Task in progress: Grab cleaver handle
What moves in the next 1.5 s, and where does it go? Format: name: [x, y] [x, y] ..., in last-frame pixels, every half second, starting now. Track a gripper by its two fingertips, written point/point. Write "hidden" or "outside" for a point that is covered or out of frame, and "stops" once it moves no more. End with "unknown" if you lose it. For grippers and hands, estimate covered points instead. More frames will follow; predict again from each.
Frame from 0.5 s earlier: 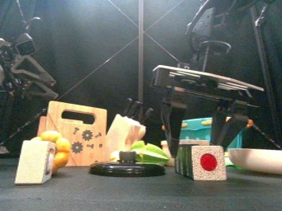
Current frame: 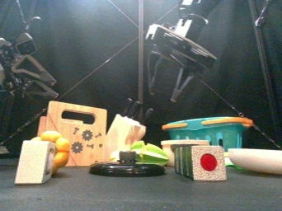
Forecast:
left gripper: [56, 82]/[58, 96] [69, 70]/[69, 82] [67, 75]/[67, 87] [67, 78]/[66, 89]
right gripper: [152, 94]/[173, 102] [119, 93]/[130, 100] [119, 100]/[131, 107] [119, 104]/[132, 111]

